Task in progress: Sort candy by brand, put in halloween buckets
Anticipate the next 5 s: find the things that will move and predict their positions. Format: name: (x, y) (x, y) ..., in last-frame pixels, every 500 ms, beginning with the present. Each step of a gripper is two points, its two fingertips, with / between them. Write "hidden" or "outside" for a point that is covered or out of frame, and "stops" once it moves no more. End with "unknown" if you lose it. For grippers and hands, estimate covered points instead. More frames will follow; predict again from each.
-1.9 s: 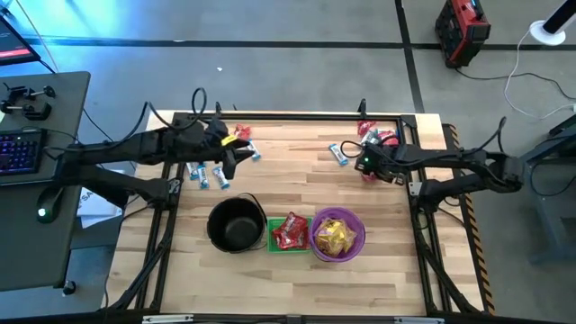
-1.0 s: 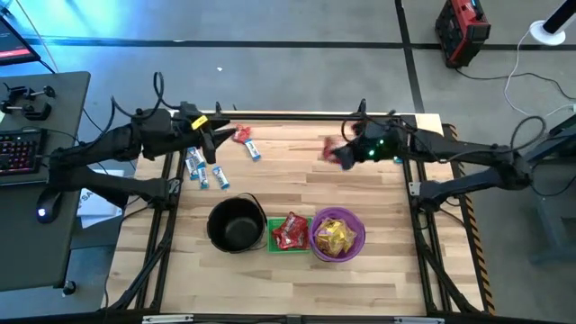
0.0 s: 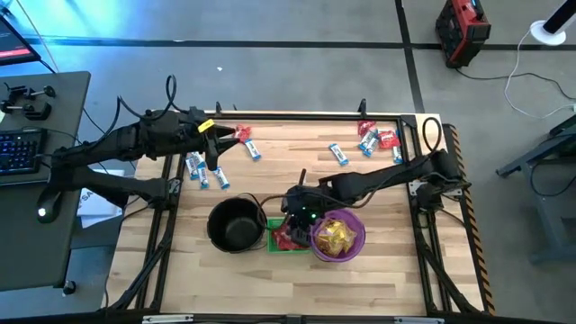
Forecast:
red candy packet: hidden hidden hidden (200, 140) (200, 140) (200, 140) (214, 144) (227, 148) (239, 151) (239, 153) (258, 167)
robot's left gripper: (235, 131)/(239, 139) (226, 130)/(233, 136) (208, 134)/(216, 136) (201, 139)/(211, 141) (201, 137)/(210, 138) (208, 141)/(208, 141) (228, 133)/(228, 133) (236, 146)/(237, 146) (232, 147)/(240, 151) (235, 153)/(240, 156) (254, 158)/(254, 158)
robot's right gripper: (287, 233)/(288, 224) (308, 181)/(312, 169) (332, 178)/(339, 170) (332, 188)/(338, 179) (332, 185)/(338, 176) (332, 189)/(338, 180) (330, 189)/(335, 180) (323, 179)/(330, 171) stops

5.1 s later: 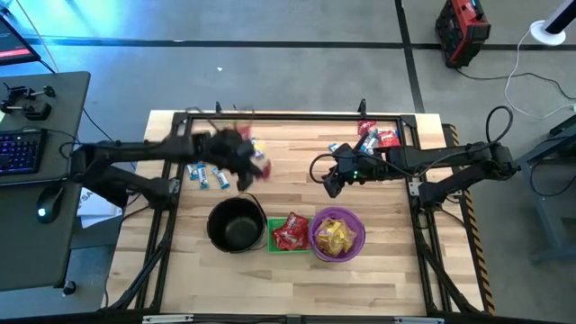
red candy packet: (263, 170) (282, 231) (287, 237) stops
red candy packet: (366, 128) (366, 128) (366, 128) hidden (366, 128) (367, 128) (362, 136) (329, 178) (296, 220) (291, 229) (292, 229)
robot's left gripper: (262, 172)/(262, 173) (280, 228)/(280, 228) (282, 219)/(279, 226) (258, 147)/(259, 156) (251, 141)/(253, 148) (253, 143)/(257, 150) (252, 142)/(256, 150) (248, 130)/(252, 138) stops
robot's right gripper: (323, 177)/(330, 170) (321, 174)/(329, 168) (321, 171)/(328, 166) (352, 135)/(361, 136) (361, 125)/(370, 130) (361, 129)/(369, 133) (366, 121)/(367, 121) (321, 159)/(321, 159) (297, 226)/(297, 226) (293, 238)/(294, 234) (305, 200)/(310, 192)

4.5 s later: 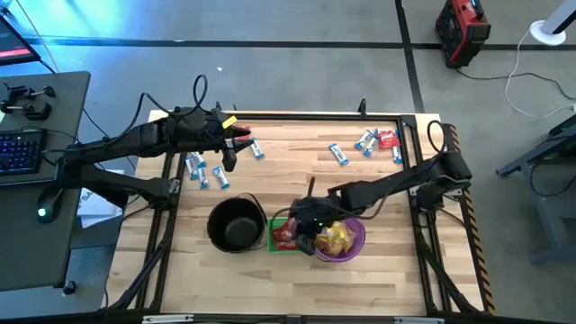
red candy packet: (241, 133) (241, 133) (241, 133) (241, 133) (244, 134) (245, 132) (248, 131) (268, 168) (284, 225) (284, 229) (283, 233)
robot's left gripper: (250, 133)/(253, 140) (250, 133)/(253, 140) (230, 136)/(237, 140) (229, 136)/(235, 138) (239, 132)/(245, 134) (243, 138)/(245, 139) (241, 125)/(241, 125) (269, 180)/(269, 180) (282, 227)/(282, 227) (270, 199)/(270, 208) (261, 137)/(264, 145)
robot's right gripper: (293, 238)/(294, 234) (305, 200)/(310, 192) (351, 176)/(358, 174) (346, 176)/(353, 175) (346, 175)/(353, 174) (345, 174)/(351, 173) (344, 174)/(351, 173) (344, 174)/(351, 173) (339, 171)/(346, 170) (344, 154)/(351, 154) (379, 134)/(387, 137)

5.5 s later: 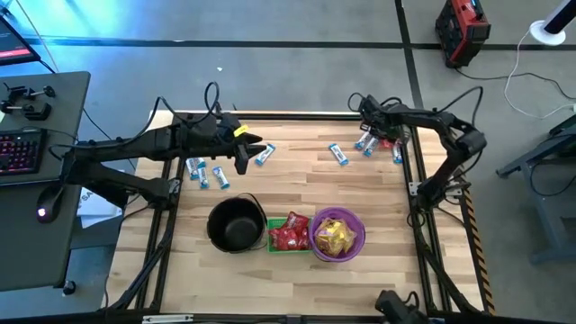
red candy packet: (388, 139) (389, 142) hidden (303, 201) (300, 213) (298, 225) (297, 235) stops
blue and white candy bar: (265, 154) (265, 154) (265, 154) (265, 154) (265, 154) (265, 154) (265, 154) (265, 154) (266, 154) (272, 157) (282, 157)
robot's left gripper: (262, 139)/(266, 146) (257, 137)/(261, 144) (220, 119)/(222, 127) (226, 123)/(229, 131) (229, 127)/(232, 135) (229, 128)/(232, 137) (229, 127)/(232, 134) (238, 139)/(244, 144) (256, 152)/(263, 155) (262, 155)/(268, 157) (277, 153)/(277, 153)
robot's right gripper: (381, 135)/(389, 138) (385, 142)/(385, 143) (365, 129)/(365, 129) (302, 198)/(302, 198) (291, 229)/(291, 229) (290, 228)/(291, 228) (283, 214)/(285, 205) (308, 160)/(311, 151) (332, 173)/(337, 167) (328, 174)/(333, 168) (328, 168)/(333, 161)

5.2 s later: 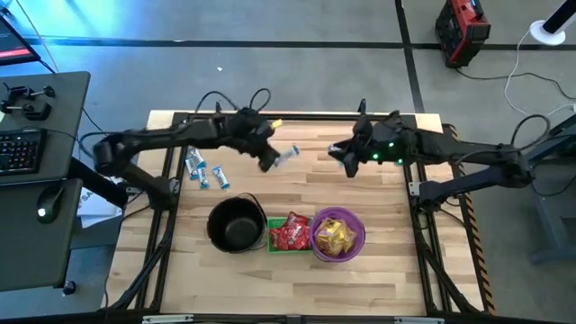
blue and white candy bar: (286, 156) (247, 218) (242, 233) stops
blue and white candy bar: (338, 154) (338, 154) hidden (338, 154) (338, 154) (338, 154) (336, 153) (288, 177) (262, 201) (245, 222) (235, 230)
robot's left gripper: (279, 155)/(279, 155) (244, 210)/(244, 210) (231, 219)/(232, 220) (233, 169)/(237, 178) (228, 152)/(234, 159) (231, 153)/(237, 161) (228, 146)/(234, 155) (205, 128)/(211, 136) (207, 128)/(214, 136) (209, 132)/(215, 139) (216, 136)/(223, 143)
robot's right gripper: (329, 153)/(334, 146) (326, 149)/(330, 143) (321, 152)/(326, 145) (337, 146)/(345, 142) (337, 157)/(345, 151) (332, 158)/(342, 152) (337, 154)/(338, 154) (289, 168)/(289, 168) (248, 206)/(248, 206) (242, 216)/(243, 207) (276, 185)/(279, 171)

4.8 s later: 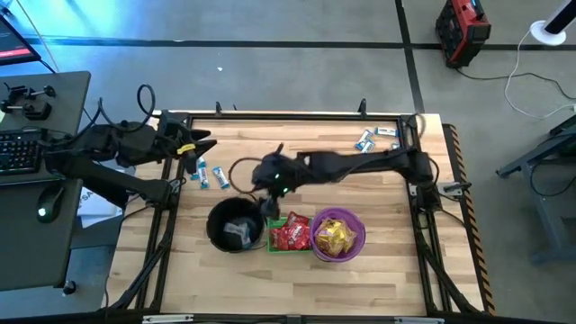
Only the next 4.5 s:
blue and white candy bar: (220, 177) (220, 177) (220, 177) (222, 177) (226, 172) (230, 171) (235, 196) (239, 233) (239, 239) (239, 239)
robot's left gripper: (211, 133)/(217, 141) (209, 158)/(219, 163) (216, 181)/(225, 179) (217, 179)/(226, 177) (222, 177)/(223, 177) (234, 155)/(234, 155) (232, 221)/(232, 221) (229, 227)/(231, 232) (217, 188)/(221, 195) (226, 169)/(231, 174)
robot's right gripper: (252, 205)/(254, 191) (304, 181)/(311, 171) (310, 187)/(317, 179) (309, 185)/(316, 177) (309, 185)/(315, 176) (309, 185)/(315, 176) (309, 184)/(315, 175) (308, 183)/(314, 174) (299, 169)/(306, 161) (330, 156)/(342, 155)

